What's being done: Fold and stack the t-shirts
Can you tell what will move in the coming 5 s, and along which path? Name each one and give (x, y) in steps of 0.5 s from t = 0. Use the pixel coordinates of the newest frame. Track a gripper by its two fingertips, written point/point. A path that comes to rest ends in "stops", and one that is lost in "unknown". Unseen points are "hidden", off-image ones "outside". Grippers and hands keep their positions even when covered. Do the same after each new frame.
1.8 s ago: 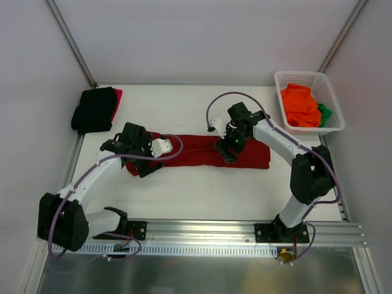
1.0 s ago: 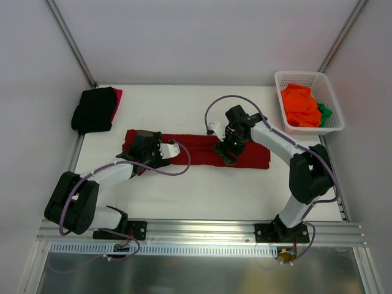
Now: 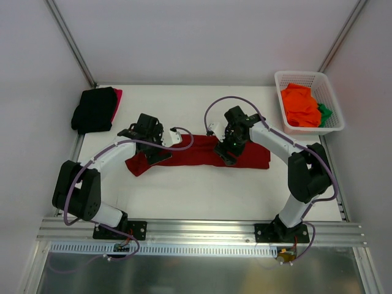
dark red t-shirt: (196, 151) (196, 151) (196, 151) (194, 148) (192, 145) (195, 145) (203, 147) (210, 149) stops
robot's left gripper: (152, 140)/(158, 159) (156, 146)/(157, 147) (156, 135)/(156, 135) (154, 127)/(154, 127) (143, 112)/(155, 129) (132, 111)/(149, 127) (128, 123)/(145, 139) (137, 130)/(152, 147) (160, 160)/(166, 180) (150, 154)/(159, 174) (150, 154)/(158, 174)
robot's right gripper: (227, 164)/(233, 152) (227, 164)/(233, 152) (227, 164)/(233, 152) (227, 164)/(233, 152) (227, 165)/(234, 152) (232, 154)/(238, 140) (250, 161)/(255, 146) (256, 183)/(258, 169) (248, 170)/(253, 156) (245, 167)/(251, 153) (242, 168)/(248, 154)

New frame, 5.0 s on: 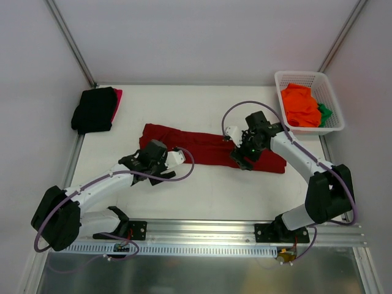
dark red t-shirt: (210, 149) (210, 149) (210, 149) (210, 149) (209, 148) (208, 147) (207, 145) (205, 145) (203, 145) stops
robot's left gripper: (150, 154)/(158, 174) (152, 153)/(160, 173) (152, 153)/(159, 166) (154, 156)/(154, 156) (142, 148)/(142, 148) (144, 148)/(144, 149) (135, 123)/(146, 138) (126, 122)/(138, 136) (132, 103)/(149, 118) (153, 132)/(163, 150) (151, 121)/(159, 138)
robot's right gripper: (241, 168)/(248, 154) (237, 169)/(244, 155) (235, 166)/(243, 152) (233, 164)/(241, 150) (233, 165)/(241, 150) (233, 165)/(241, 150) (233, 165)/(241, 151) (236, 165)/(244, 150) (238, 153)/(247, 138) (247, 156)/(253, 140) (251, 165)/(256, 149)

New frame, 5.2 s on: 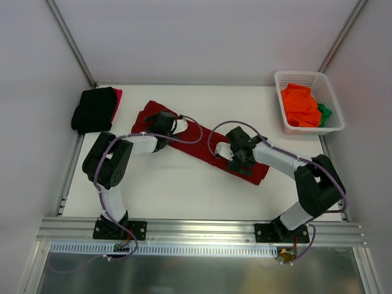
dark red t-shirt: (199, 142) (193, 138) (194, 139) (197, 139) (194, 140) (187, 142) (186, 142) (186, 141) (183, 144) (182, 149) (186, 149)
robot's left gripper: (149, 118)/(157, 136) (142, 105)/(151, 122) (138, 102)/(152, 119) (147, 113)/(158, 129) (150, 108)/(158, 125) (151, 97)/(159, 114) (154, 97)/(161, 114) (152, 100)/(160, 117) (153, 100)/(160, 117) (161, 101)/(167, 118) (170, 100)/(176, 118)
robot's right gripper: (248, 171)/(251, 154) (226, 186)/(226, 168) (228, 164)/(233, 147) (225, 160)/(231, 145) (224, 163)/(227, 148) (205, 193)/(202, 176) (200, 191)/(197, 174) (212, 179)/(209, 163) (193, 194)/(186, 178) (188, 210)/(181, 193) (189, 205)/(184, 188)

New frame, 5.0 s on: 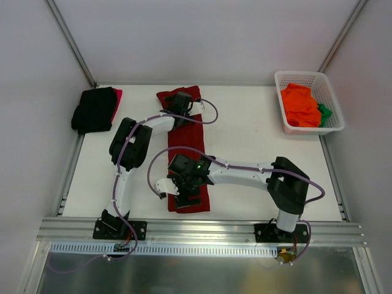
robot's left gripper: (170, 100)/(176, 118) (180, 99)/(186, 116) (143, 56)/(163, 72) (139, 108)/(156, 115) (152, 114)/(165, 114) (157, 100)/(168, 97) (161, 109)/(171, 105) (161, 104)/(174, 106) (155, 110)/(170, 113) (154, 112)/(169, 117) (184, 145)/(192, 165)
robot's right gripper: (189, 205)/(184, 188) (192, 202)/(188, 184) (195, 190)/(193, 172) (237, 117)/(247, 116) (231, 117)/(239, 122) (231, 97)/(238, 103) (212, 108)/(222, 112) (199, 110)/(210, 102) (206, 112)/(216, 101) (203, 114)/(210, 106) (228, 111)/(243, 100)

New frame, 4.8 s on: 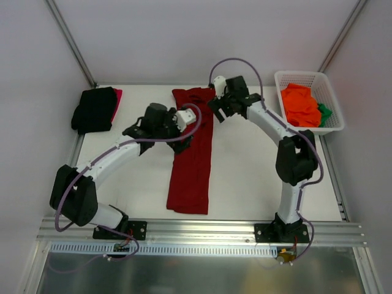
dark red t-shirt: (192, 151) (192, 151) (192, 158) (191, 166) (190, 173) stops
robot's left gripper: (177, 128)/(189, 145) (179, 158)/(182, 179) (185, 179)/(180, 201) (191, 200)/(182, 222) (185, 181)/(181, 204) (160, 112)/(176, 127) (130, 117)/(149, 120) (142, 110)/(159, 115) (177, 99)/(192, 108) (166, 106)/(182, 114) (171, 114)/(184, 121)
robot's right gripper: (217, 117)/(231, 106) (262, 117)/(281, 111) (279, 117)/(299, 114) (278, 121)/(298, 117) (275, 121)/(295, 118) (225, 126)/(237, 116) (198, 129)/(208, 116) (197, 121)/(209, 110) (232, 117)/(249, 107) (232, 126)/(248, 117) (233, 127)/(250, 117)

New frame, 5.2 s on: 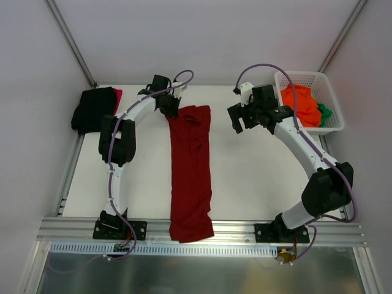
robot's left gripper: (178, 116)/(178, 116) (170, 106)/(184, 115) (167, 103)/(180, 115) (172, 112)/(173, 113) (168, 103)/(177, 112) (169, 103)/(175, 117) (169, 113)/(174, 126) (170, 106)/(176, 119) (172, 112)/(173, 113) (173, 111)/(173, 111) (190, 102)/(191, 103)

